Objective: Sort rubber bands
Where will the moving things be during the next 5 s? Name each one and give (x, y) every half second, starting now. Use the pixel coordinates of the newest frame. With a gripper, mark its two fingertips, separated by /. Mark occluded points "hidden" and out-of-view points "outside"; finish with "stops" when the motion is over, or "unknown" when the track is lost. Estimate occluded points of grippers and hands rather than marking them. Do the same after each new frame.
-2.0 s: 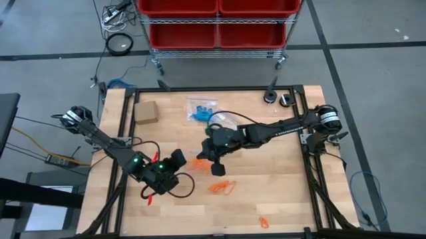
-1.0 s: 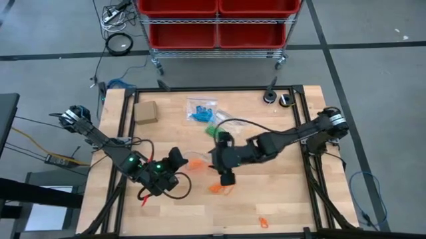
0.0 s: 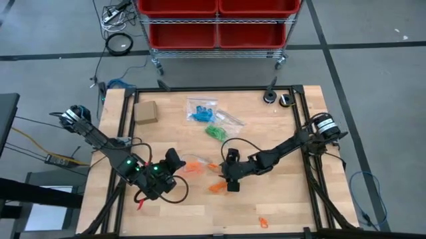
orange rubber band: (213, 167) (213, 167) (216, 160) (212, 158) hidden hidden (213, 159) stops
robot's right gripper: (220, 175)/(220, 166) (220, 169)/(220, 168) (227, 156)/(227, 156) (213, 155)/(213, 155) (204, 168)/(204, 168) (204, 171)/(203, 167) (210, 169)/(209, 160) (226, 167)/(226, 159) (225, 169)/(226, 162) (220, 166)/(221, 160) (215, 162)/(216, 160)

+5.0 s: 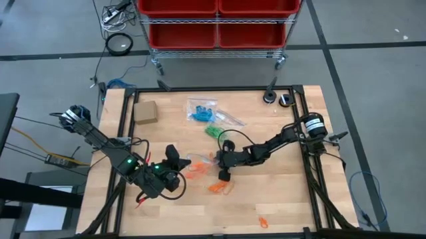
orange rubber band: (213, 158) (221, 153) (213, 143) (199, 163) (198, 166) (199, 167) (200, 168) (200, 169) stops
thin orange rubber band: (229, 188) (229, 188) (229, 188) (229, 188) (229, 188) (229, 188) (229, 188) (228, 187) (226, 186) (215, 169) (202, 174)
robot's right gripper: (215, 162)/(216, 160) (222, 156)/(222, 156) (215, 147)/(215, 147) (203, 167)/(203, 167) (203, 167)/(202, 163) (224, 167)/(223, 158) (234, 182)/(234, 174) (231, 187)/(231, 182) (230, 184)/(230, 184) (219, 164)/(219, 164) (207, 172)/(207, 172)

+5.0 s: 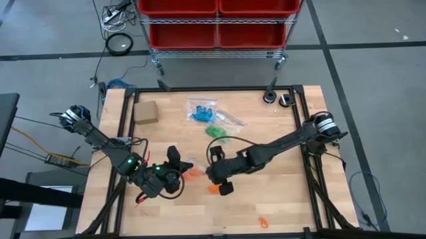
orange rubber band: (217, 187) (217, 187) (217, 187) (217, 187) (217, 187) (217, 187) (217, 187) (219, 183) (229, 172) (228, 178) (228, 177)
orange rubber band: (219, 186) (219, 186) (219, 186) (219, 186) (219, 186) (217, 186) (217, 186) (219, 182) (230, 165) (236, 153) hidden
orange rubber band: (218, 187) (218, 187) (218, 187) (218, 187) (218, 187) (217, 187) (217, 187) (219, 183) (231, 166) (237, 154) hidden
robot's right gripper: (207, 172)/(207, 172) (207, 174)/(206, 168) (226, 174)/(226, 164) (223, 178)/(224, 171) (214, 183)/(214, 177) (214, 181)/(214, 181) (215, 185)/(215, 180) (216, 182)/(216, 181) (233, 157)/(233, 157) (238, 150)/(238, 150) (241, 160)/(241, 159)

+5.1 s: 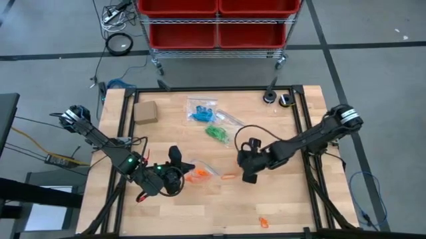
orange rubber band: hidden hidden hidden hidden hidden (236, 162) (236, 162) (235, 157) (236, 152) (238, 151) (227, 156)
robot's right gripper: (242, 160)/(242, 160) (243, 163)/(244, 162) (240, 165)/(240, 163) (237, 160)/(238, 159) (235, 158)/(235, 158) (242, 158)/(244, 151) (241, 157)/(243, 152) (237, 156)/(237, 156) (234, 152)/(234, 152) (237, 152)/(237, 152) (226, 159)/(226, 159)

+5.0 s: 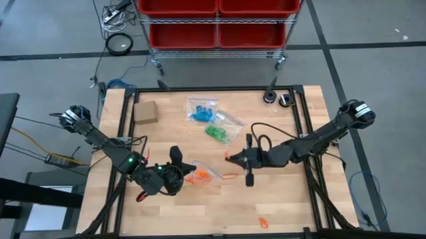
orange rubber band: (227, 156) (206, 177) (203, 173) (203, 169) (203, 170) stops
robot's right gripper: (226, 159)/(226, 159) (206, 179)/(206, 179) (203, 175)/(203, 175) (202, 171)/(202, 171) (202, 171)/(202, 171) (205, 176)/(205, 176) (206, 170)/(206, 170) (208, 175)/(208, 175) (210, 182)/(208, 174) (225, 174)/(224, 164) (248, 166)/(250, 158)

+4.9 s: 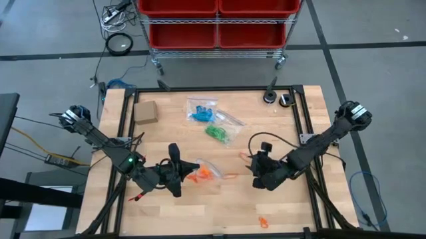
orange rubber band: (246, 157) (246, 157) (242, 158) (238, 163) (223, 161) (205, 171) (205, 174) (210, 175) stops
robot's right gripper: (247, 166)/(248, 158) (252, 165)/(253, 158) (243, 160)/(244, 159) (238, 159)/(238, 159) (225, 158)/(225, 158) (203, 171)/(203, 171) (207, 174)/(206, 171) (227, 174)/(226, 164) (235, 177)/(236, 169) (233, 180)/(233, 175) (231, 172)/(231, 172)

